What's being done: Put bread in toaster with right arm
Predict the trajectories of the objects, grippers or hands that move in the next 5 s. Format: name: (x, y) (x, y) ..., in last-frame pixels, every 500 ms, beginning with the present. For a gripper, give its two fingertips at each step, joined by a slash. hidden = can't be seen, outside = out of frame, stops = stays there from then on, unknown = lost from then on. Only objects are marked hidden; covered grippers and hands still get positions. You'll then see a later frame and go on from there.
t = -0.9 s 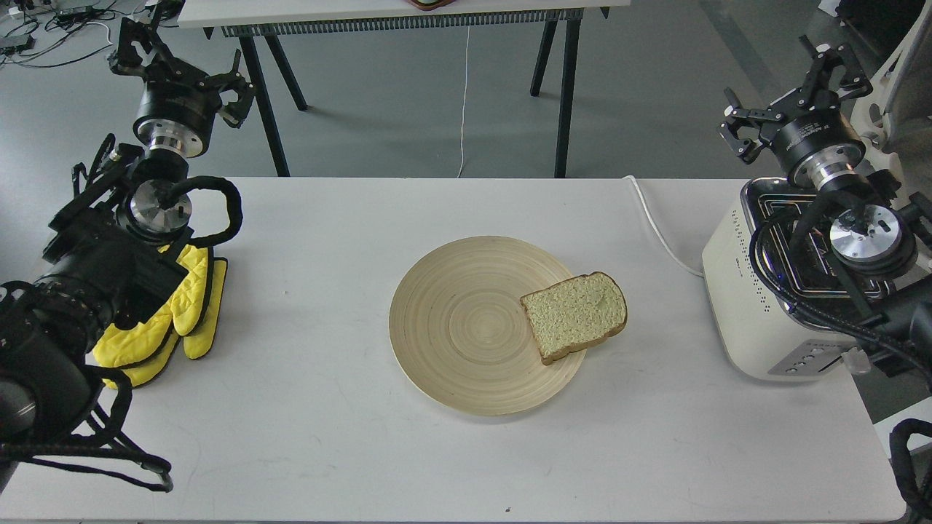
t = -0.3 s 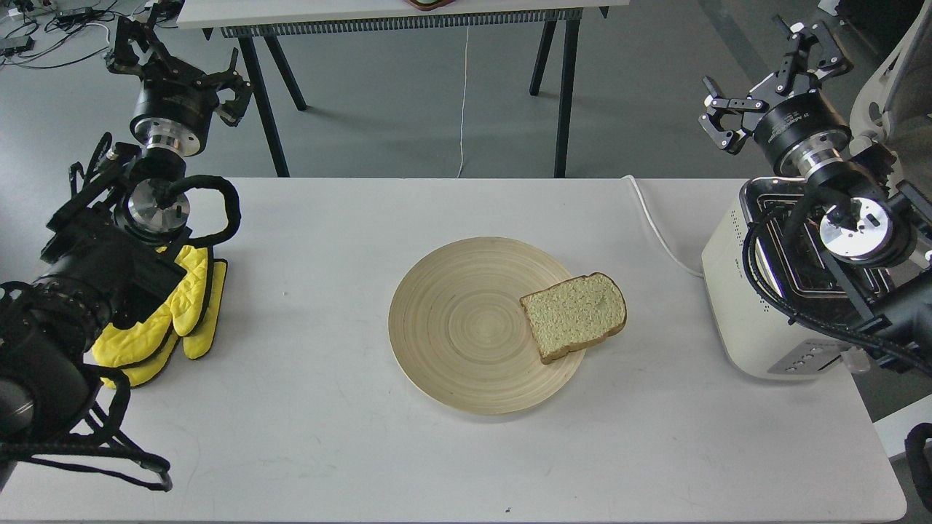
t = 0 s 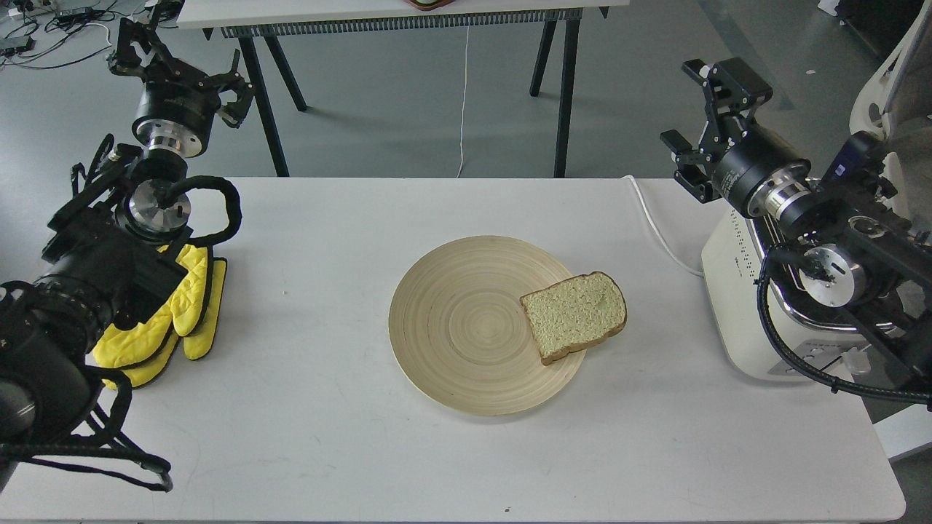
slice of bread: (575, 316) (575, 316) (575, 316) (572, 316) (596, 268) (742, 193) (834, 193) (837, 215) (843, 215) (844, 219) (818, 235)
robot's right gripper: (696, 63)/(674, 126) (624, 214)/(642, 253) (628, 271)/(652, 298) (607, 292)/(611, 297) (613, 261)/(613, 261) (774, 131)/(774, 131) (904, 153)/(905, 154) (880, 176)/(881, 176) (892, 168)/(893, 168) (886, 175)/(894, 177) (826, 152)/(884, 170)

